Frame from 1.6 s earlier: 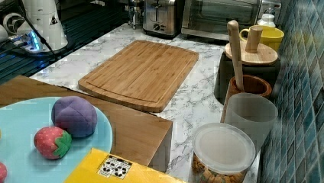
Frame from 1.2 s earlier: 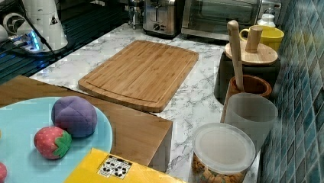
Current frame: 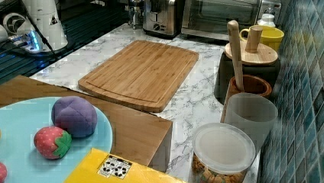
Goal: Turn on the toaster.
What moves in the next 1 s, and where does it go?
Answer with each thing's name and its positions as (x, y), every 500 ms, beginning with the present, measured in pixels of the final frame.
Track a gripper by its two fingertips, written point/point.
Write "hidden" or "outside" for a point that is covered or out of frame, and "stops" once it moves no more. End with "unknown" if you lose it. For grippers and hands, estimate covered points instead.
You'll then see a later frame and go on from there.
toaster lever: (156, 7) (156, 13) (156, 18)
robot gripper: (154, 5)/(158, 5) (154, 10)/(158, 11) (154, 16)/(158, 16)

